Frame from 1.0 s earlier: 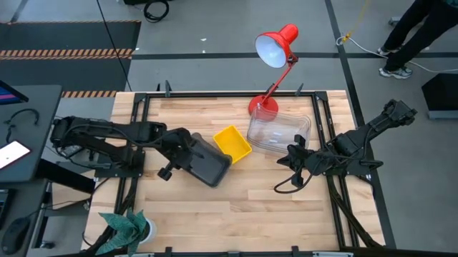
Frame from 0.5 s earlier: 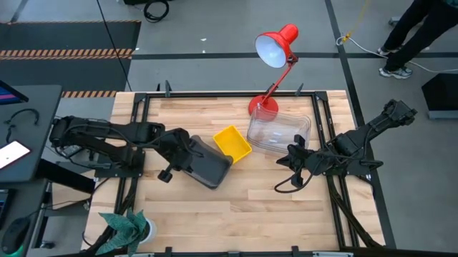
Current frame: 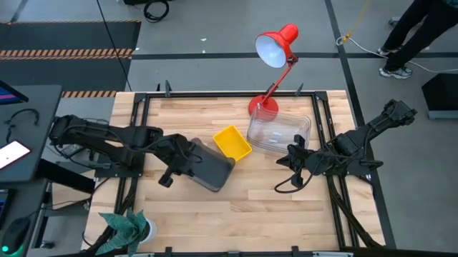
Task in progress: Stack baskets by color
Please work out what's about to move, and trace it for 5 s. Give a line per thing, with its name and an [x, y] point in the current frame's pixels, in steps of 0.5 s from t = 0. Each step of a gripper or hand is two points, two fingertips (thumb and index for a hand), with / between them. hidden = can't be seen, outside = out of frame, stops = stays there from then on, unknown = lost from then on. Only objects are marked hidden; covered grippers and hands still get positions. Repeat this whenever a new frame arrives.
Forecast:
robot's left gripper: [193, 176]/[193, 176] [198, 177]/[198, 178] [195, 176]/[195, 177] [193, 180]/[193, 180] [198, 173]/[194, 183] [205, 162]/[204, 169] [204, 154]/[204, 157] [191, 143]/[191, 143] [175, 137]/[176, 137] [172, 141]/[172, 141] [170, 137]/[170, 139]
robot's right gripper: [277, 162]/[277, 162] [277, 162]/[277, 162] [277, 163]/[277, 162] [276, 163]/[276, 162] [276, 163]/[276, 163] [275, 161]/[275, 160] [280, 152]/[280, 152] [285, 146]/[285, 146] [288, 144]/[288, 144] stops

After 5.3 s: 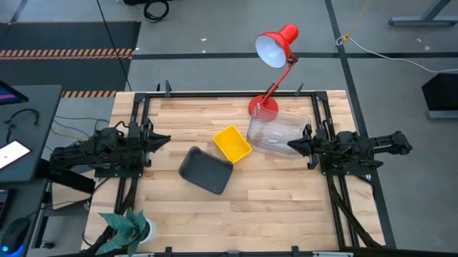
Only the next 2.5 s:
human hand: outside outside [1, 248]/[12, 235] [0, 232]/[10, 219] [0, 232]/[11, 220] [1, 233]/[13, 221]

